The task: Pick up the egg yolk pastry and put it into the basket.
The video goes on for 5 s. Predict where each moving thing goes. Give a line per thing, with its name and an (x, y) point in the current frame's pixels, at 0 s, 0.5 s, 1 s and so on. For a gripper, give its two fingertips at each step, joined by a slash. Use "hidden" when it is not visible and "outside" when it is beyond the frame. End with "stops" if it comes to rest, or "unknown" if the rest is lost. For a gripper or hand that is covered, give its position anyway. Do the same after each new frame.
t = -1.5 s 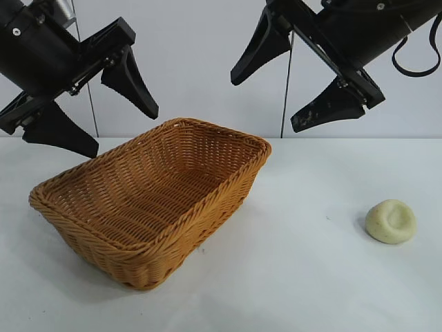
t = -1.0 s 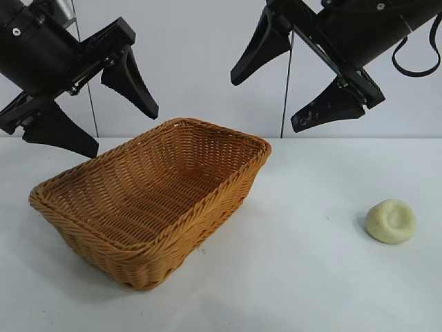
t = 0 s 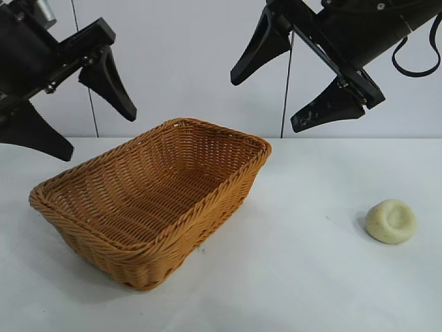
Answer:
brown wicker basket: (151, 199) (151, 199) (151, 199) (151, 199) (152, 200) (167, 206) (181, 194) (191, 190) (197, 191) (192, 205) (192, 207)
robot's left gripper: (84, 155)/(127, 130) (10, 174)/(66, 138) (9, 254)/(70, 214) (41, 242)/(94, 204) (41, 267)/(92, 230) (59, 267)/(86, 248) (78, 220)/(89, 213) (109, 189)/(118, 187) (105, 184)/(114, 183) (103, 202)/(115, 200) (84, 190)/(125, 182)

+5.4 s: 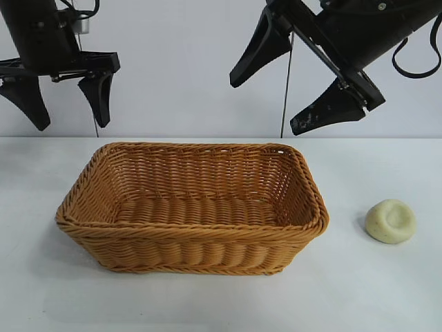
pale yellow egg yolk pastry: (390, 221) (390, 221) (390, 221) (390, 221) (390, 221) (390, 221) (390, 221) (390, 221) (390, 221) (391, 219) (394, 145)
robot's left gripper: (55, 128)/(97, 128) outside/(12, 123) outside outside stops
robot's right gripper: (256, 102)/(295, 128) (256, 102)/(295, 128) (256, 102)/(295, 128) (256, 102)/(296, 128) (256, 102)/(296, 128) (258, 105)/(298, 130) (352, 110)/(399, 111) (403, 149)/outside (384, 224)/(427, 228) (401, 226)/(409, 226) (406, 159)/(410, 160)

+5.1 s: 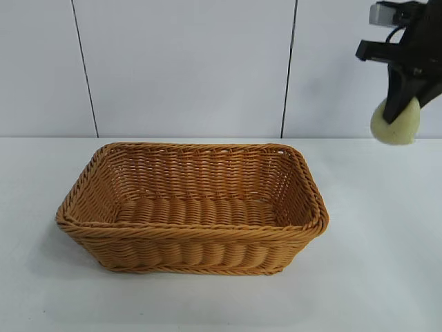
pale yellow egg yolk pastry: (395, 120) (325, 123) (244, 173) (207, 213) stops
robot's right gripper: (407, 130)/(411, 131) (320, 102)/(324, 102) (220, 155)/(224, 155) (204, 195)/(228, 190) (222, 122)/(262, 112) (324, 103)/(365, 97) (411, 99)/outside (426, 114)/outside outside outside outside

